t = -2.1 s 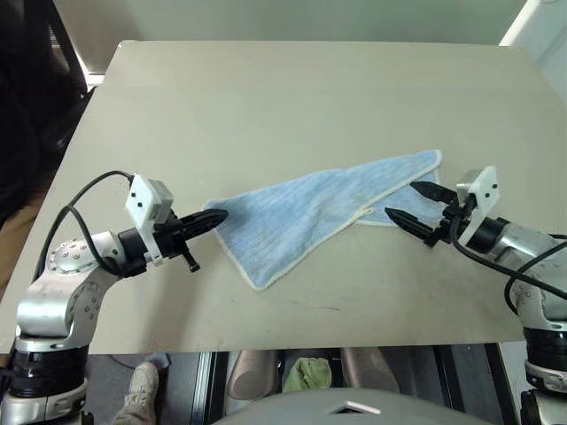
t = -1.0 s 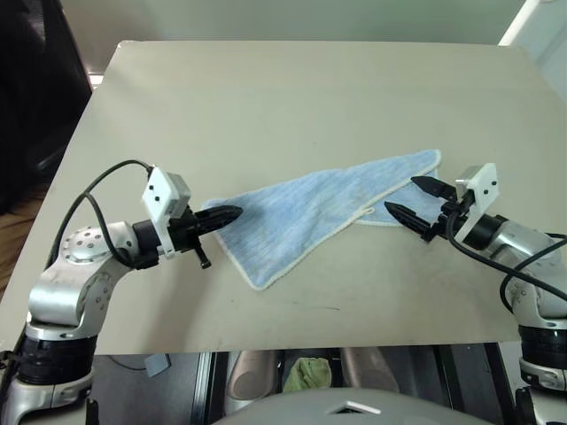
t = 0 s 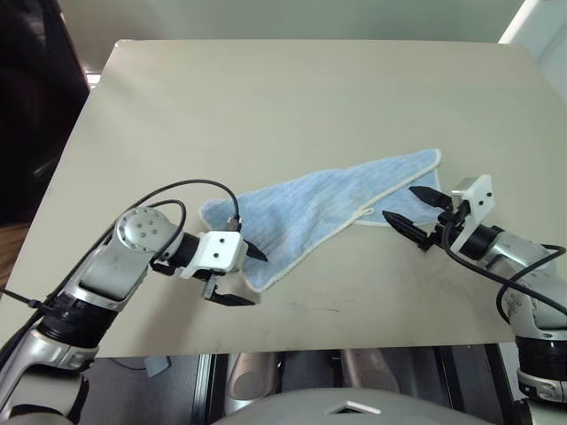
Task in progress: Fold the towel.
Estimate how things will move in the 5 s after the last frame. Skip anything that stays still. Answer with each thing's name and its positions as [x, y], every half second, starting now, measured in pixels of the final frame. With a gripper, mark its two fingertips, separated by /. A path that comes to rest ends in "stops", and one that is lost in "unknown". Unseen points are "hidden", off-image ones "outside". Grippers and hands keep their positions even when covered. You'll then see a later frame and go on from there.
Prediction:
light blue towel: [317, 209] [318, 208] [318, 209] [317, 210] [317, 211] [317, 210] [326, 186] [336, 127] [331, 130] [322, 185] [316, 197]
left gripper: [268, 260]/[256, 304] [270, 266]/[264, 290] [259, 266]/[259, 277] [243, 264]/[243, 273] [242, 264]/[243, 272] [243, 264]/[244, 272] [232, 196]/[232, 201] [209, 75]/[209, 79] [194, 88]/[195, 92] [190, 180]/[191, 184] [192, 193]/[193, 197]
right gripper: [409, 188]/[382, 212] [409, 188]/[383, 212] [418, 177]/[394, 205] [434, 159]/[412, 195] [435, 142]/[421, 179] [424, 150]/[421, 169] [447, 140]/[447, 148] [489, 89]/[487, 97] [493, 115]/[491, 123] [473, 199]/[470, 206] [454, 207]/[451, 214]

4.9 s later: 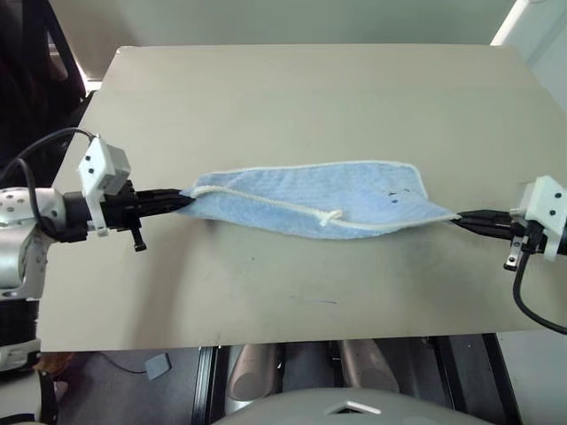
light blue towel: [319, 198] [305, 194] [298, 183] [298, 185] [298, 186] [298, 186] [299, 185] [299, 185] [299, 185] [299, 185] [307, 185]
left gripper: [193, 197]/[194, 200] [187, 181]/[187, 184] [187, 169]/[187, 172] [185, 172]/[185, 175] [184, 173]/[184, 175] [184, 173]/[184, 175] [179, 167]/[206, 194] [147, 148]/[180, 172] [185, 151]/[213, 179] [220, 162]/[243, 192] [226, 167]/[249, 197]
right gripper: [456, 213]/[452, 220] [447, 183]/[446, 189] [429, 155]/[427, 161] [426, 162]/[424, 168] [425, 163]/[423, 169] [424, 161]/[423, 167] [441, 137]/[417, 174] [489, 131]/[455, 166] [456, 169]/[432, 177] [413, 195]/[406, 180] [415, 204]/[405, 182]

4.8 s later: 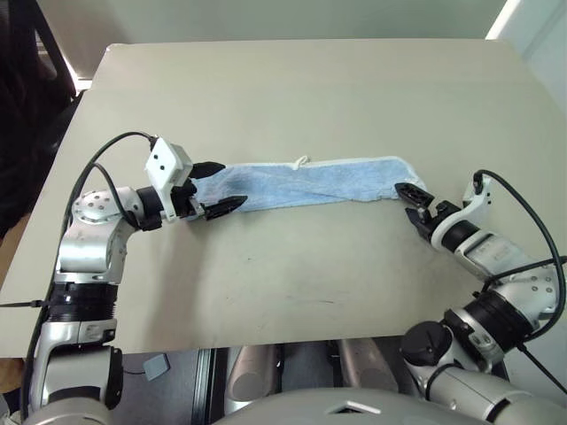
light blue towel: [299, 185] [317, 184] [336, 183] [338, 183] [318, 184] [315, 184] [313, 185] [312, 185] stops
left gripper: [226, 166]/[248, 197] [227, 168]/[249, 198] [229, 169]/[251, 200] [230, 170]/[252, 201] [237, 171]/[258, 202] [238, 177]/[260, 207] [238, 183]/[261, 211] [224, 199]/[249, 211] [227, 219]/[245, 214] [236, 226]/[248, 215] [236, 227]/[245, 214]
right gripper: [406, 209]/[395, 185] [428, 196]/[421, 178] [451, 183]/[446, 171] [444, 159]/[441, 152] [364, 179]/[361, 181] [361, 153]/[342, 169] [363, 160]/[352, 170] [361, 163]/[358, 166] [363, 151]/[360, 153] [365, 152]/[349, 170] [380, 127]/[349, 157]

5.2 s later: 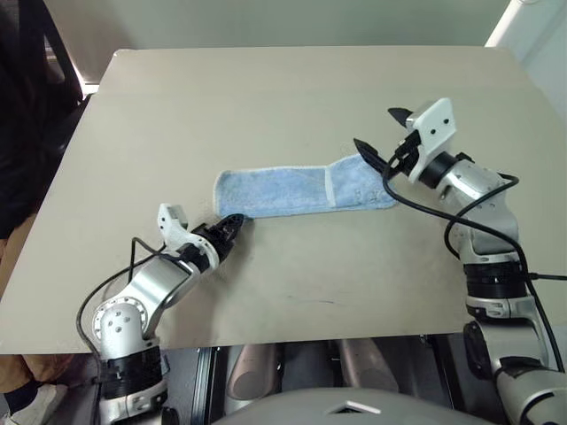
light blue towel: [309, 188] [309, 188] [305, 188] [291, 185] [273, 181] [274, 176] [296, 182] [319, 189] [324, 191] stops
left gripper: [237, 228]/[244, 215] [242, 220]/[252, 195] [238, 211]/[247, 186] [219, 195]/[225, 175] [195, 174]/[197, 164] [209, 146]/[212, 142] [262, 149]/[277, 155] [315, 153]/[343, 168] [309, 161]/[325, 170] [317, 191]/[318, 194] [265, 140]/[267, 143]
right gripper: [388, 110]/[353, 139] [388, 108]/[353, 137] [387, 108]/[353, 137] [393, 110]/[358, 139] [404, 114]/[367, 141] [426, 119]/[388, 140] [431, 123]/[396, 141] [436, 127]/[403, 142] [390, 150]/[375, 157] [336, 188]/[334, 189] [372, 165]/[370, 167]

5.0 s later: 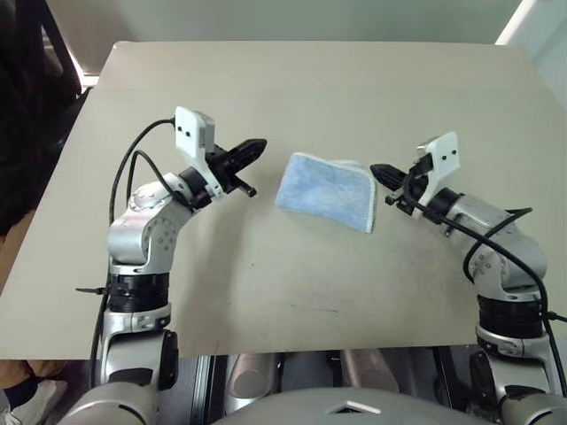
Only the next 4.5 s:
light blue towel: [326, 191] [325, 191] [316, 188] [310, 186] [331, 178] [419, 156] [473, 170] stops
left gripper: [265, 140]/[267, 143] [254, 159]/[256, 161] [260, 163]/[261, 165] [264, 166]/[265, 168] [263, 166]/[265, 168] [264, 168]/[266, 169] [276, 173]/[277, 174] [276, 173]/[277, 174] [278, 174]/[279, 177] [268, 186]/[268, 188]
right gripper: [372, 165]/[370, 167] [354, 206]/[349, 198] [331, 199]/[325, 190] [330, 197]/[325, 188] [355, 186]/[352, 179] [439, 166]/[436, 159] [494, 191]/[494, 181] [494, 206]/[490, 176] [527, 191]/[527, 165] [403, 183]/[379, 194]

